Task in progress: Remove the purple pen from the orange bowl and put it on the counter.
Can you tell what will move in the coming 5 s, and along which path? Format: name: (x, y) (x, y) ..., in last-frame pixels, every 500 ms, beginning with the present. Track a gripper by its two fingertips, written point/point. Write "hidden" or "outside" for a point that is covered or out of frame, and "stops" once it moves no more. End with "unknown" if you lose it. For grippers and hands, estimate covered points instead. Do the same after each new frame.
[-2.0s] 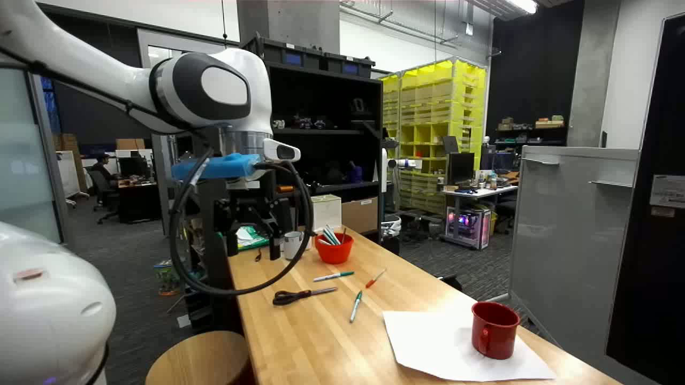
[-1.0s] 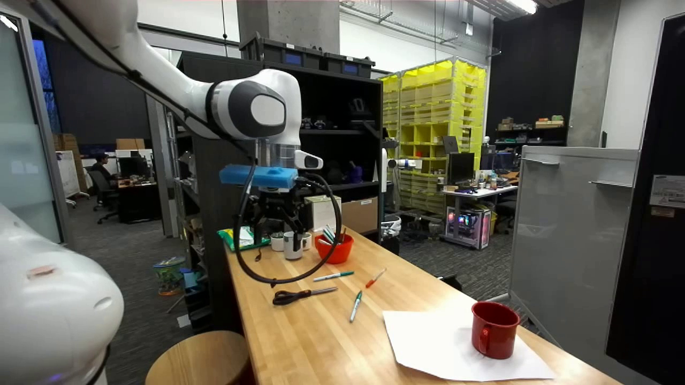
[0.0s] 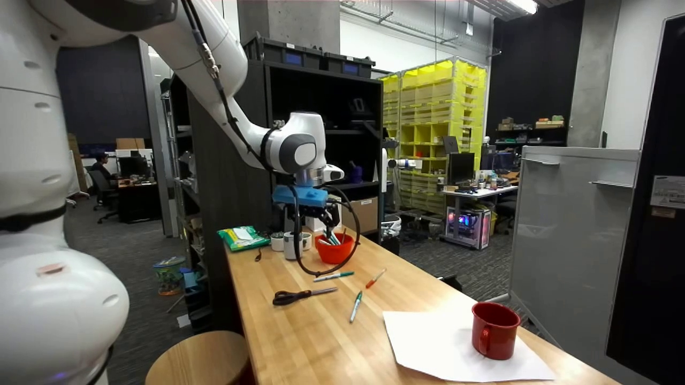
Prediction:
gripper: (328, 238)/(301, 234) (330, 238)/(303, 233) (330, 238)/(303, 233) (330, 238)/(303, 233) (330, 238)/(303, 233) (330, 238)/(303, 233) (330, 238)/(303, 233) (333, 238)/(306, 233) (338, 240)/(313, 236) stops

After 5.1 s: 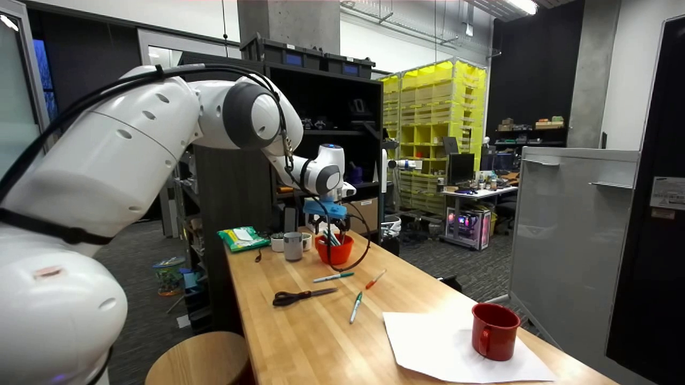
gripper: (340, 238)/(318, 234) (342, 239)/(321, 234) (338, 238)/(317, 233) (338, 240)/(317, 233) (337, 241)/(316, 233) (334, 242)/(314, 233) (331, 243)/(312, 233) (326, 244)/(313, 236) (321, 242)/(318, 241) (322, 239)/(322, 239) (326, 236)/(320, 233)

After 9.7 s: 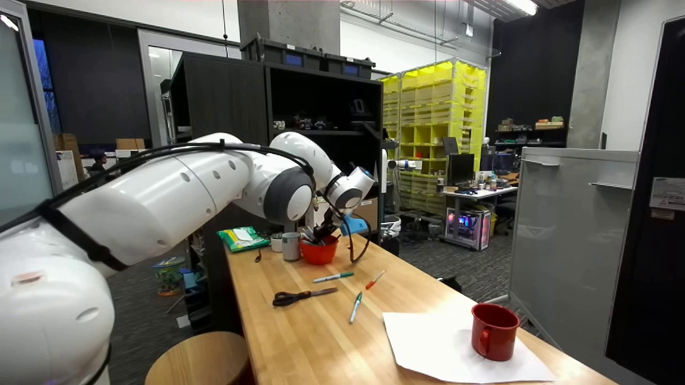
purple pen: (322, 242) (323, 239) (324, 234) (323, 228) (319, 224) (319, 222) (324, 222) (333, 227) (345, 235) (354, 242) (363, 250)
gripper: (316, 242)/(314, 243) (316, 239)/(314, 239) (317, 233)/(315, 233) (317, 227)/(314, 227) (311, 218)/(308, 219) (309, 217)/(306, 217) (315, 216)/(313, 216) (333, 222)/(330, 223) (346, 233)/(342, 233) (354, 238)/(350, 237) (372, 248)/(368, 247)

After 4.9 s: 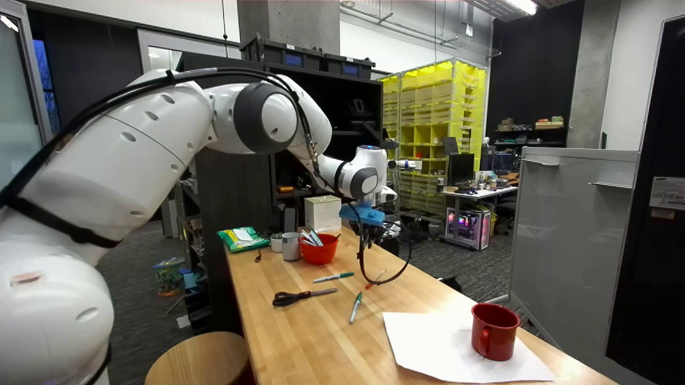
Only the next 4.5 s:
purple pen: (362, 248) (373, 263) (384, 277) (390, 284) (397, 290) (401, 296) (405, 302) stops
gripper: (369, 246)/(366, 246) (385, 262)/(381, 261) (395, 278)/(391, 278) (406, 294)/(401, 293) (409, 300)/(405, 300) (409, 300)/(405, 299) (413, 300)/(399, 298) (416, 295)/(389, 290) (416, 266)/(389, 264) (392, 238)/(368, 235)

